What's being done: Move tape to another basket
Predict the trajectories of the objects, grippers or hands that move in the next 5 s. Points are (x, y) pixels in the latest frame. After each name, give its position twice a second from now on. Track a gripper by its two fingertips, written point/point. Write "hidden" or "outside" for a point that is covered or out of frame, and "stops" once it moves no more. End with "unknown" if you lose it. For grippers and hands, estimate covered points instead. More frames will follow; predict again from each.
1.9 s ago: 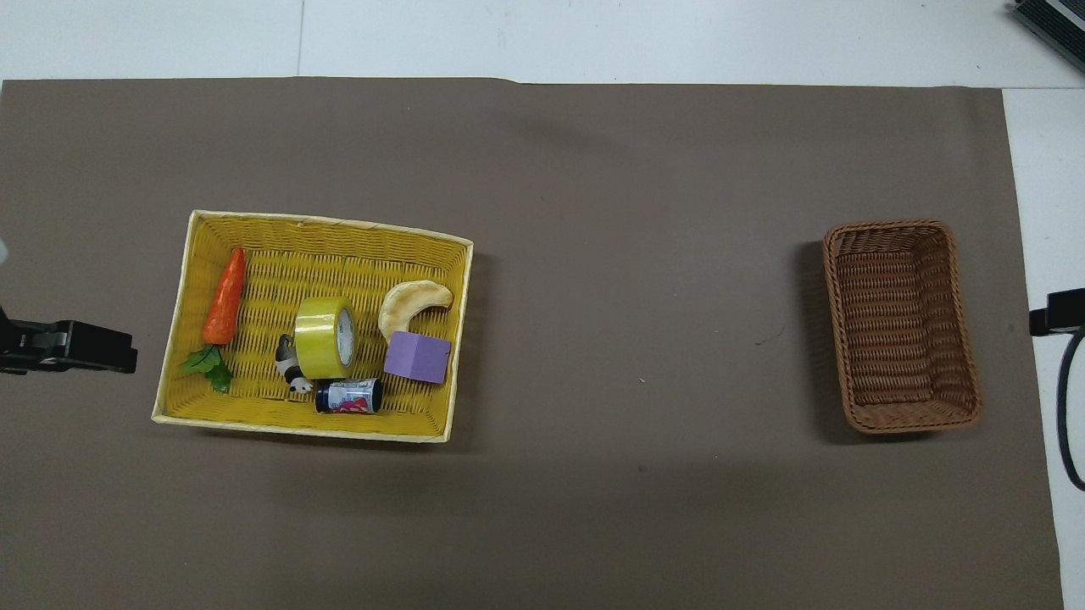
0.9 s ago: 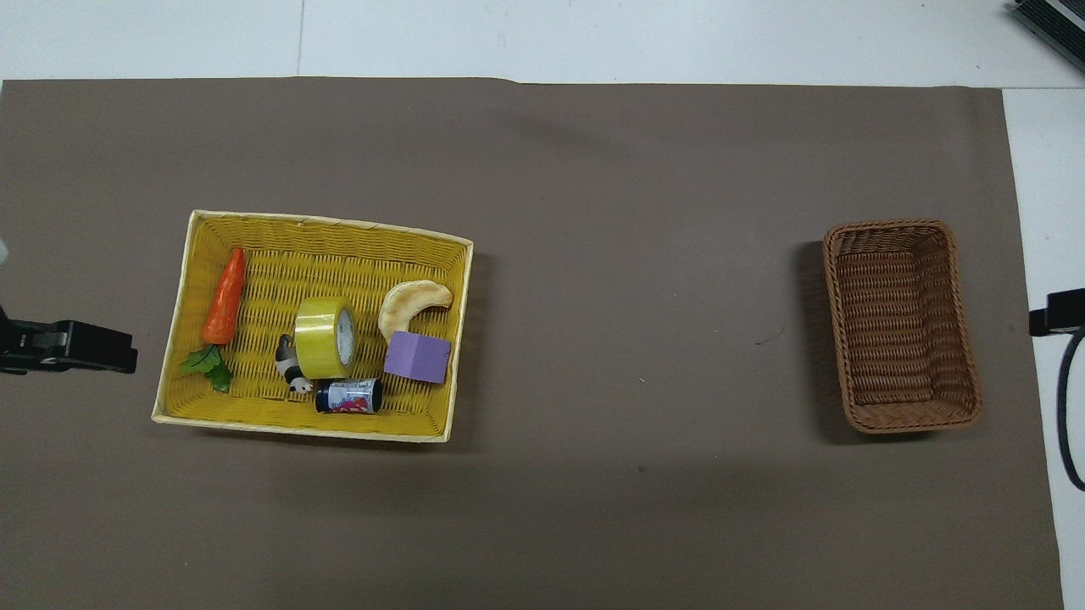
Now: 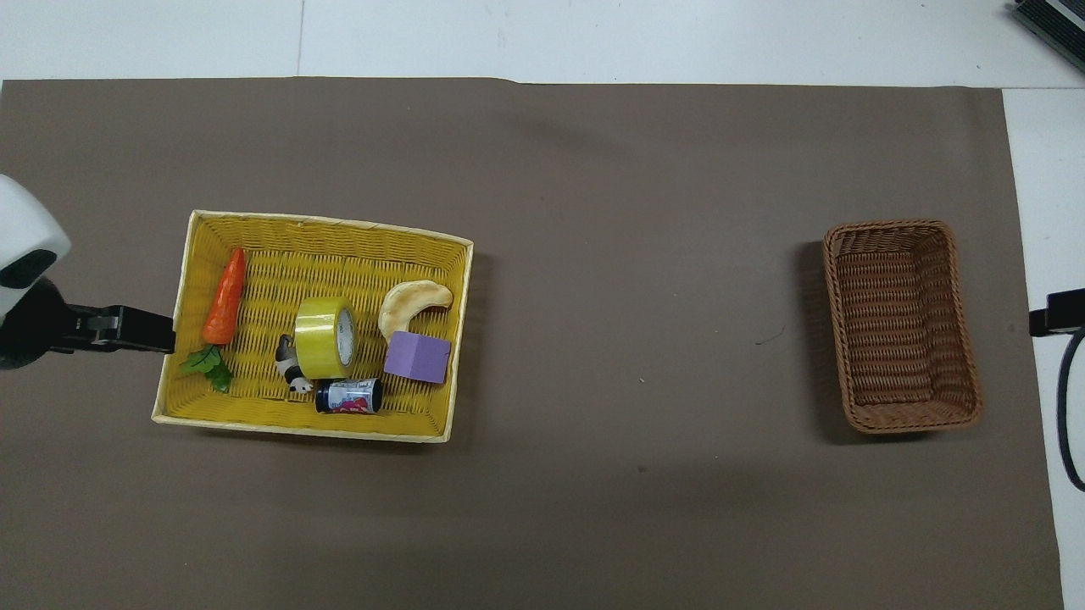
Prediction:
yellow tape roll: (324, 337) (324, 337) (324, 337) (329, 340) (332, 325) (424, 338) (533, 358) (659, 375) (731, 383) (749, 391) (754, 396)
robot's left gripper: (166, 340)/(72, 341) (280, 331)/(204, 326) (362, 322)/(297, 321) (342, 334)/(311, 334) (313, 324)/(308, 325) (381, 335)/(381, 335) (513, 361)/(513, 361) (659, 383)/(659, 383) (711, 383)/(711, 383) (725, 396)/(725, 396) (730, 402)/(730, 402)
robot's right gripper: outside/(1040, 324) outside/(1040, 324) outside/(1039, 325) outside/(1039, 326) outside/(1033, 328) (1002, 340)/(930, 329) (887, 319)/(839, 300) (810, 332)/(768, 318) (839, 368)/(803, 365) (836, 372)/(800, 367) (820, 388)/(782, 380)

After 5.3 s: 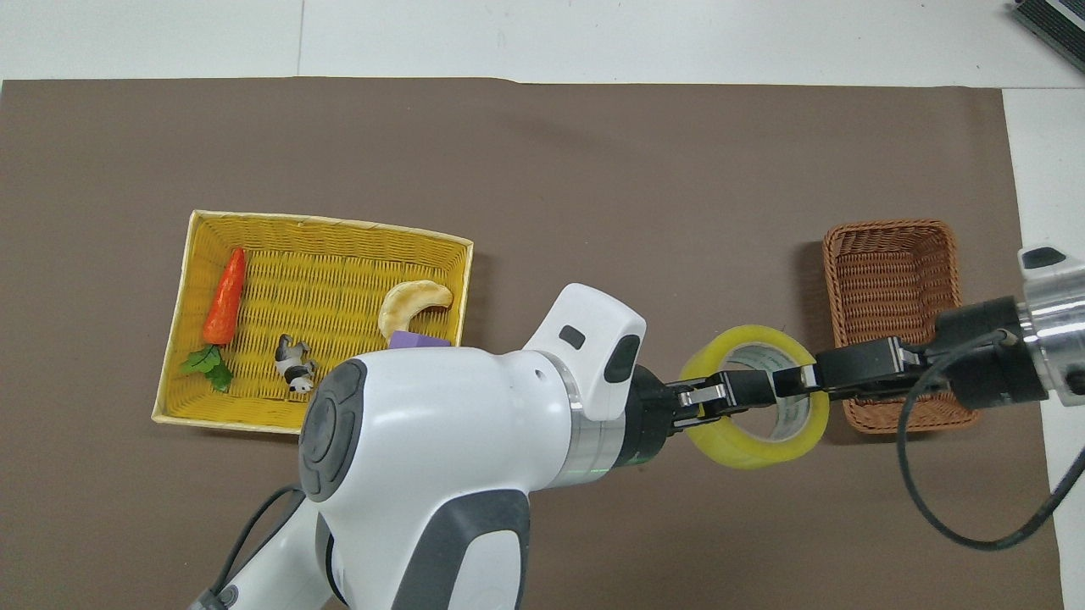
yellow tape roll: (754, 396) (757, 402) (780, 387) (839, 393) (925, 361) (910, 312) (901, 309) (890, 319) stops
robot's left gripper: (731, 403)/(731, 403) (753, 406)/(737, 411) (791, 384)/(709, 425) (706, 329)/(635, 379) (500, 287)/(428, 319) (318, 254)/(242, 270) (190, 266)/(101, 260) (105, 311)/(7, 299) (99, 297)/(5, 289) stops
robot's right gripper: (812, 391)/(778, 384) (791, 402)/(774, 398) (809, 392)/(797, 390) (866, 396)/(853, 396) (969, 354)/(952, 355) (947, 304)/(931, 306) (940, 300)/(924, 302) (968, 283)/(918, 290) (1010, 261)/(936, 260) (1049, 296)/(961, 279) outside/(1054, 308)

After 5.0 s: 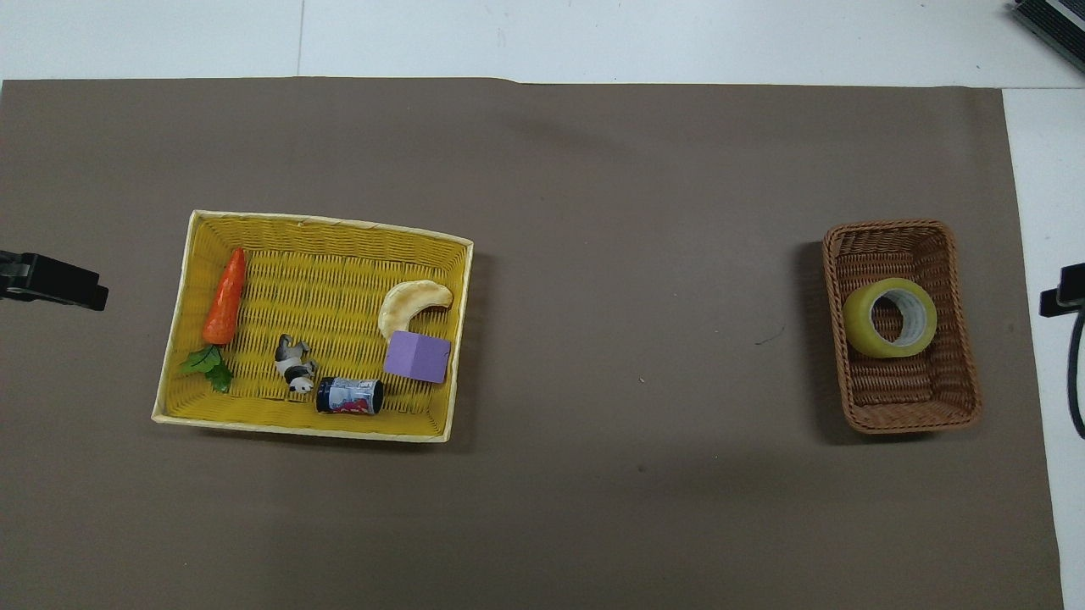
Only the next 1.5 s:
robot's right gripper: outside/(1050, 305) outside/(1077, 341) outside outside/(1070, 316)

